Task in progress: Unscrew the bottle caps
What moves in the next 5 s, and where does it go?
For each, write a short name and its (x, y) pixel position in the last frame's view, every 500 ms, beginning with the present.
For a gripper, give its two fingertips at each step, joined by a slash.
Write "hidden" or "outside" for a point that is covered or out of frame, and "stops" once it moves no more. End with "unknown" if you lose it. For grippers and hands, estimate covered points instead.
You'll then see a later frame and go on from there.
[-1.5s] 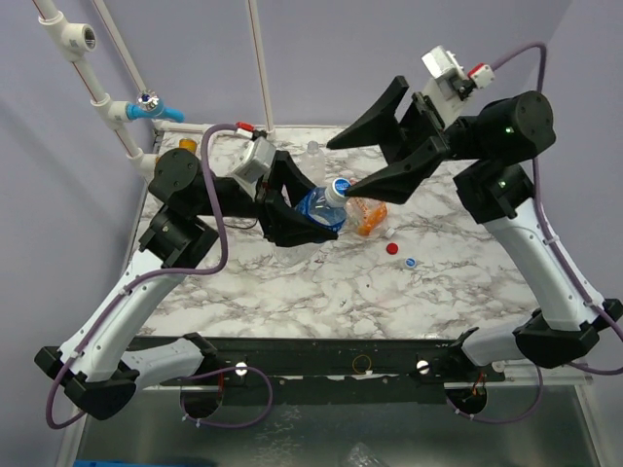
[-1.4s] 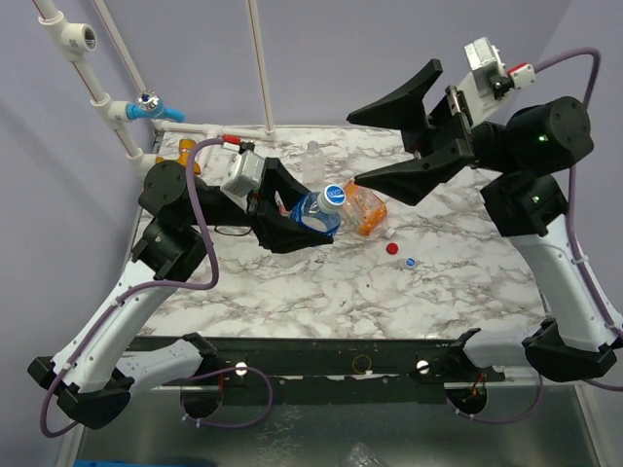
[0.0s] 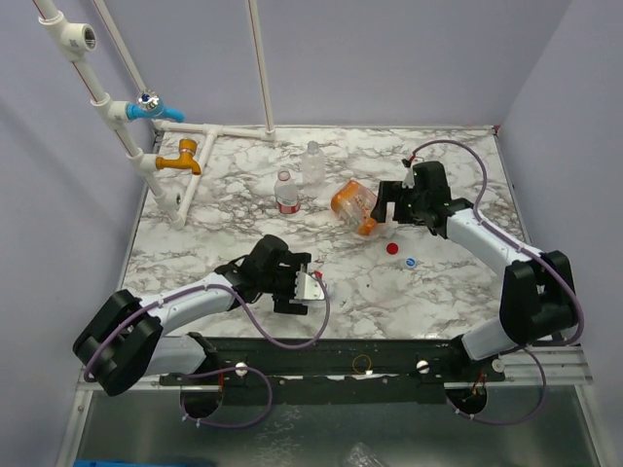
large bottle with orange label: (359, 208) (358, 208) (355, 208) (352, 209) (351, 212) (350, 210) (347, 197) (344, 184) (342, 178) (340, 185) (336, 187)
white cap with green print: (388, 233) (387, 234) (381, 236) (377, 236) hidden hidden hidden hidden hidden hidden (374, 227)
robot's left gripper: (306, 270)/(303, 304) (316, 240)/(319, 278) (327, 213)/(333, 256) (328, 214)/(333, 257) (329, 214)/(333, 258) (330, 211)/(334, 256) (336, 213)/(332, 257) (359, 224)/(345, 235) (355, 201)/(339, 211) (354, 182)/(337, 198) (346, 182)/(341, 190)
robot's right gripper: (373, 214)/(402, 215) (369, 227)/(393, 227) (370, 225)/(382, 226) (363, 229)/(381, 231) (357, 238)/(375, 238) (361, 247)/(372, 246) (362, 224)/(371, 224) (364, 209)/(371, 206) (371, 223)/(379, 220) (366, 235)/(372, 231) (360, 219)/(379, 209)

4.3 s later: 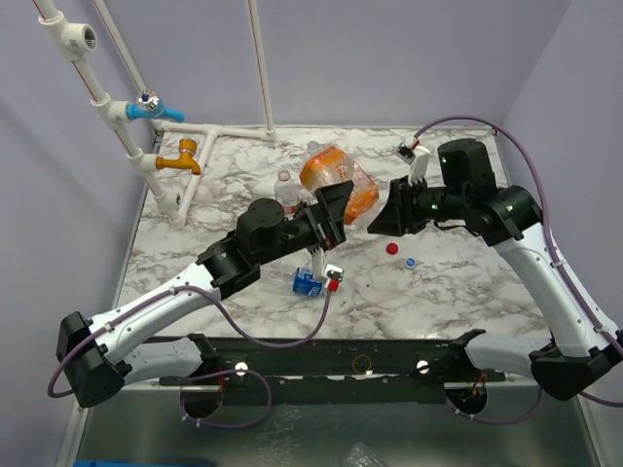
large bottle with orange label: (342, 185) (338, 186) (338, 180) (348, 189) (347, 185) (347, 186) (345, 200) (343, 214) (338, 186) (334, 168) (335, 178)
white cap with green print: hidden (374, 227) (371, 181) hidden hidden hidden hidden (362, 167) (351, 134) hidden hidden
robot's left gripper: (354, 186)/(337, 201) (348, 186)/(342, 193) (345, 157)/(349, 174) (350, 180)/(359, 195) (347, 178)/(357, 190) (350, 180)/(359, 192) (353, 181)/(360, 194) (358, 226)/(355, 242) (348, 177)/(353, 192) (337, 154)/(346, 166) (335, 155)/(345, 167)
robot's right gripper: (370, 229)/(377, 225) (364, 235)/(371, 231) (373, 157)/(399, 138) (349, 123)/(371, 107) (344, 128)/(361, 114) (341, 127)/(347, 122) (337, 132)/(340, 124) (353, 193)/(345, 178) (346, 114)/(363, 83) (322, 111)/(340, 98) (327, 109)/(334, 104)

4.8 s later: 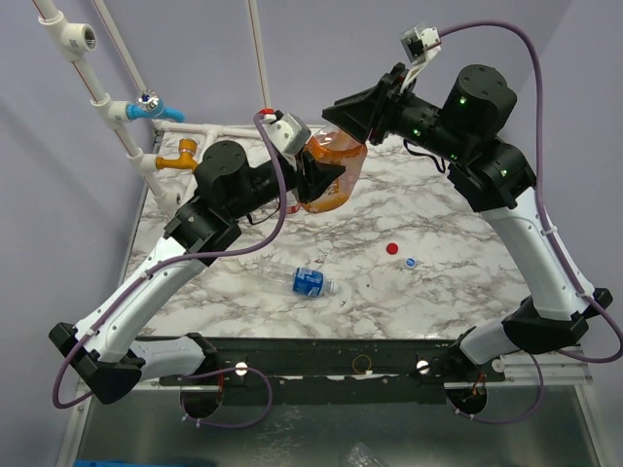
large bottle with orange label: (333, 166) (338, 204) (341, 220) (336, 193) (331, 167) (330, 167) (334, 197) (335, 235) (333, 187) (330, 170) (329, 193)
white cap with green print: hidden hidden (361, 177) hidden (343, 115) hidden hidden (361, 191) (351, 143) (346, 122) (349, 147)
robot's left gripper: (335, 155)/(345, 166) (346, 173)/(353, 186) (352, 227)/(348, 243) (343, 174)/(349, 189) (333, 155)/(343, 168) (332, 155)/(342, 167) (347, 188)/(350, 203) (348, 229)/(343, 246) (342, 177)/(346, 193) (333, 156)/(341, 171) (333, 157)/(341, 172)
robot's right gripper: (327, 108)/(334, 103) (329, 132)/(333, 122) (346, 202)/(337, 186) (341, 130)/(361, 100) (319, 120)/(338, 106) (321, 112)/(331, 105) (321, 156)/(322, 142) (339, 218)/(329, 201) (345, 150)/(360, 111) (332, 125)/(344, 109) (331, 122)/(338, 113)

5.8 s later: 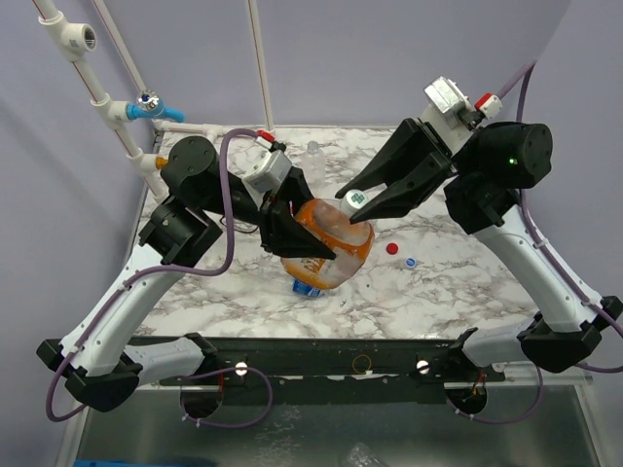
large bottle with orange label: (328, 242) (332, 206) (325, 168) (324, 160) (326, 205) (328, 241) (331, 182) (330, 195) (329, 215) (328, 235) (330, 217)
white cap with green print: (354, 201) (351, 161) (337, 116) (334, 106) (344, 157) (352, 198) (345, 133) (346, 148) (348, 170) (350, 192) (350, 174)
robot's left gripper: (342, 234)/(336, 251) (343, 202)/(342, 220) (323, 147)/(333, 160) (322, 148)/(333, 160) (345, 203)/(344, 220) (341, 236)/(334, 252) (337, 172)/(343, 187) (325, 151)/(334, 164) (331, 160)/(339, 173) (341, 228)/(336, 244) (342, 221)/(338, 237)
robot's right gripper: (349, 217)/(338, 202) (356, 175)/(353, 117) (319, 108)/(341, 90) (323, 106)/(330, 101) (338, 173)/(337, 159) (348, 215)/(333, 185) (334, 132)/(351, 99) (324, 108)/(338, 97) (328, 119)/(334, 111) (346, 203)/(337, 189) (346, 183)/(333, 135)

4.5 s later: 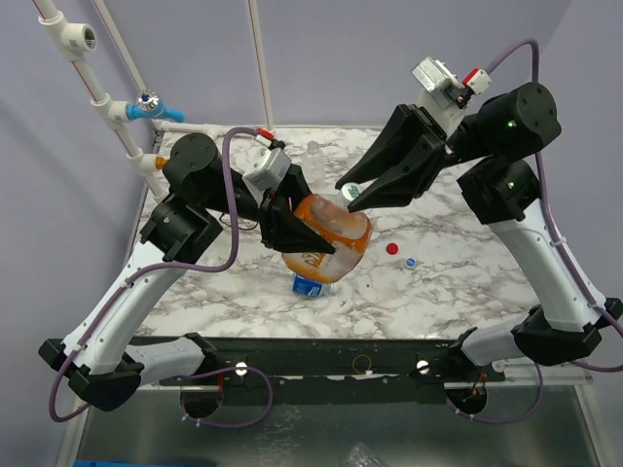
large bottle with orange label: (328, 236) (331, 214) (327, 177) (323, 163) (327, 205) (327, 233) (328, 199) (328, 167) (329, 168) (332, 173) (331, 219)
white cap with green print: (350, 194) (350, 170) hidden hidden (350, 189) (350, 188) (347, 152) hidden hidden (344, 122) (356, 169)
robot's left gripper: (341, 229)/(335, 246) (342, 217)/(339, 234) (326, 157)/(335, 169) (323, 153)/(332, 165) (343, 196)/(343, 212) (339, 236)/(333, 252) (340, 193)/(341, 209) (331, 155)/(339, 169) (329, 154)/(337, 166) (335, 161)/(342, 174) (343, 234)/(337, 249)
robot's right gripper: (347, 205)/(337, 191) (344, 178)/(335, 129) (317, 113)/(341, 89) (321, 105)/(329, 99) (329, 158)/(328, 144) (348, 207)/(339, 192) (354, 147)/(360, 102) (331, 114)/(347, 97) (327, 111)/(340, 100) (329, 117)/(335, 110) (352, 208)/(343, 194)

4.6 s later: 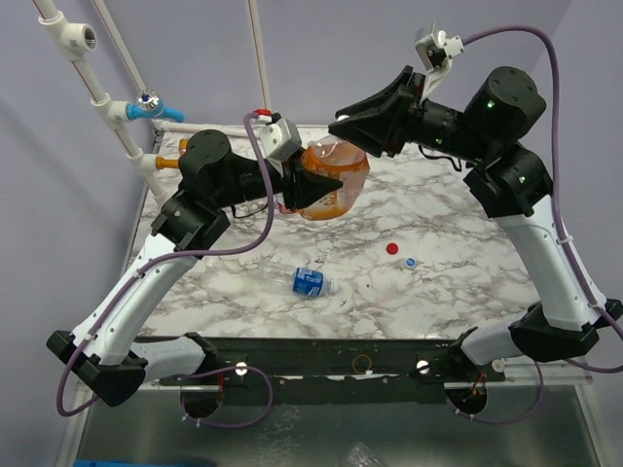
clear bottle with blue label: (298, 279) (298, 279) (298, 279) (298, 279) (298, 279) (298, 279) (298, 279) (298, 279) (298, 279) (301, 281) (334, 218)
large bottle with orange label: (332, 174) (330, 226) (331, 225) (331, 204) (334, 197) (349, 195) (370, 193) (369, 200) stops
white cap with green print: (344, 122) (358, 177) hidden hidden hidden hidden hidden hidden hidden hidden hidden
robot's left gripper: (338, 169)/(344, 183) (343, 235)/(337, 250) (342, 217)/(339, 233) (340, 194)/(342, 209) (332, 183)/(343, 223) (302, 207)/(319, 243) (294, 237)/(304, 274) (298, 259)/(298, 296) (300, 266)/(294, 300) (307, 275)/(304, 288) (339, 227)/(343, 240)
robot's right gripper: (329, 126)/(333, 117) (353, 209)/(344, 195) (354, 160)/(351, 129) (340, 167)/(341, 141) (335, 155)/(338, 148) (351, 155)/(359, 150) (366, 166)/(375, 163) (370, 171)/(379, 170) (367, 177)/(377, 175) (361, 175)/(385, 172) (383, 128)/(420, 122)

